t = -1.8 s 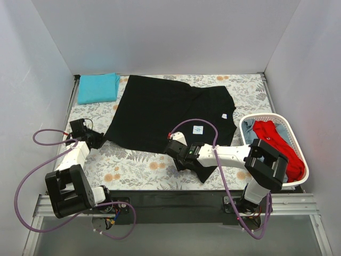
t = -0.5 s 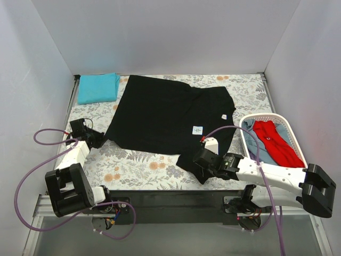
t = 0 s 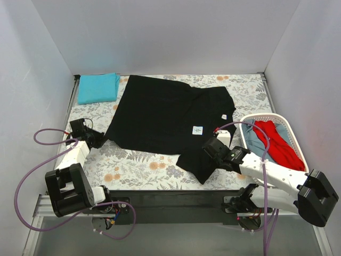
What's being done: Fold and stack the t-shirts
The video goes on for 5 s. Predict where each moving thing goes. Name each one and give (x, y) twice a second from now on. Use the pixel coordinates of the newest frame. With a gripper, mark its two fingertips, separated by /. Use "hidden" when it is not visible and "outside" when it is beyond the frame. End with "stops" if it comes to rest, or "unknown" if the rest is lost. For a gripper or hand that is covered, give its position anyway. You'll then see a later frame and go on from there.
black t-shirt: (173, 121) (173, 121) (173, 121) (172, 123) (172, 125) (172, 119) (173, 115) (173, 115) stops
robot's left gripper: (107, 138)/(108, 137) (107, 138)/(108, 137) (107, 138)/(108, 137) (107, 138)/(108, 137) (104, 142)/(104, 141) (110, 130)/(110, 129) (112, 118)/(113, 118) (113, 116)/(114, 115) (114, 112)/(114, 112) (118, 108)/(118, 107) (120, 107)/(120, 106)
robot's right gripper: (211, 162)/(218, 162) (203, 172)/(211, 171) (199, 179)/(208, 177) (205, 176)/(205, 176) (208, 179)/(208, 179) (214, 152)/(214, 152) (215, 131)/(215, 131) (216, 127)/(216, 127) (221, 128)/(221, 128) (223, 130)/(223, 130) (224, 132)/(224, 132)

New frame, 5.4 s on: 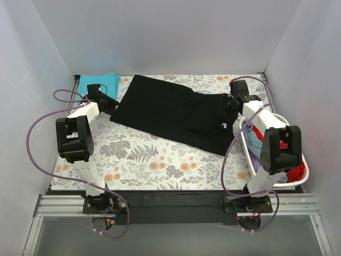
robot's left gripper: (118, 109)/(120, 105) (119, 116)/(121, 114) (119, 115)/(120, 112) (119, 114)/(120, 111) (118, 117)/(119, 114) (118, 120)/(119, 118) (118, 121)/(119, 119) (115, 123)/(118, 118) (113, 122)/(116, 118) (113, 120)/(114, 120) (108, 131)/(108, 130)
robot's right gripper: (217, 114)/(225, 116) (199, 131)/(202, 131) (198, 130)/(200, 130) (196, 119)/(202, 118) (211, 138)/(220, 139) (220, 151)/(223, 151) (222, 158)/(223, 158) (217, 142)/(222, 143) (214, 144)/(219, 145) (214, 153)/(222, 153) (209, 143)/(217, 143)

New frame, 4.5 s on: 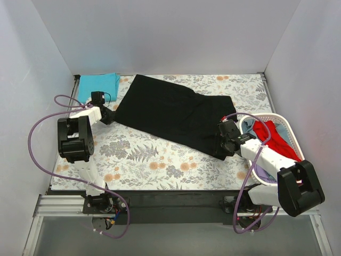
black t-shirt: (174, 115) (172, 117) (166, 124) (165, 132) (165, 135) (165, 135) (166, 137) stops
robot's left gripper: (113, 120)/(114, 120) (108, 130)/(109, 129) (101, 152)/(101, 151) (101, 156)/(101, 155) (93, 141)/(95, 136) (126, 139)/(128, 137) (132, 150)/(134, 148) (132, 154)/(133, 152) (154, 125)/(158, 123) (185, 142)/(189, 141) (186, 143)/(191, 142)
robot's right gripper: (215, 153)/(222, 153) (210, 144)/(217, 144) (207, 149)/(214, 149) (210, 162)/(219, 163) (210, 154)/(219, 155) (205, 157)/(213, 158) (208, 164)/(217, 165) (210, 170)/(219, 171) (210, 138)/(220, 140) (216, 139)/(226, 141) (215, 142)/(225, 144)

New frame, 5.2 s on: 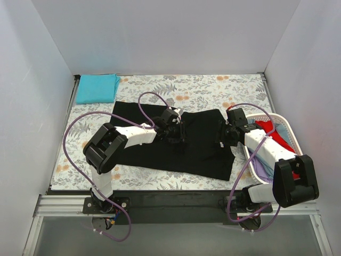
robot's left gripper: (186, 143)/(190, 143) (186, 145)/(189, 144) (189, 144)/(190, 144) (189, 144)/(190, 144) (188, 145)/(189, 145) (187, 145)/(188, 145) (186, 144)/(187, 144) (184, 144)/(185, 144) (166, 120)/(169, 119) (133, 124)/(135, 122) (127, 129)/(129, 127)
robot's right gripper: (215, 142)/(224, 143) (215, 143)/(224, 145) (216, 143)/(220, 144) (215, 144)/(220, 145) (216, 144)/(221, 145) (218, 144)/(218, 144) (217, 140)/(217, 140) (215, 138)/(215, 138) (207, 126)/(217, 127) (183, 135)/(192, 133) (185, 147)/(194, 145)

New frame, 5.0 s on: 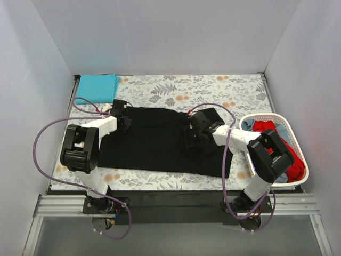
robot's left gripper: (127, 129)/(129, 127) (126, 131)/(129, 127) (122, 117)/(125, 114) (121, 112)/(124, 109) (116, 109)/(118, 106) (108, 106)/(110, 104) (106, 108)/(107, 106) (108, 107)/(108, 107) (109, 106)/(110, 105) (103, 104)/(103, 104) (102, 107)/(102, 106)
robot's right gripper: (185, 147)/(194, 145) (184, 148)/(195, 146) (189, 130)/(201, 130) (203, 109)/(214, 111) (206, 107)/(215, 110) (207, 108)/(212, 110) (206, 108)/(211, 110) (208, 110)/(208, 110) (210, 107)/(210, 107) (213, 108)/(213, 108) (216, 109)/(216, 109)

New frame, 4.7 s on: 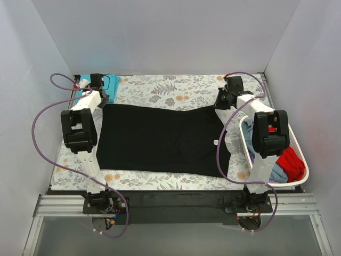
black t-shirt: (163, 140) (163, 141) (162, 145) (162, 147) stops
robot's left gripper: (103, 105)/(103, 104) (100, 107)/(101, 107) (99, 121)/(100, 121) (100, 126)/(100, 125) (99, 130)/(99, 130) (99, 135)/(99, 135) (97, 138)/(98, 135) (114, 121)/(117, 119) (161, 117)/(166, 114) (177, 125)/(181, 123) (178, 125)/(182, 123)
robot's right gripper: (214, 107)/(214, 107) (217, 111)/(217, 111) (219, 124)/(219, 124) (220, 132)/(220, 132) (220, 135)/(220, 135) (220, 140)/(220, 140) (218, 141)/(222, 142) (214, 129)/(219, 130) (209, 125)/(215, 127) (207, 126)/(213, 127) (208, 125)/(208, 126)

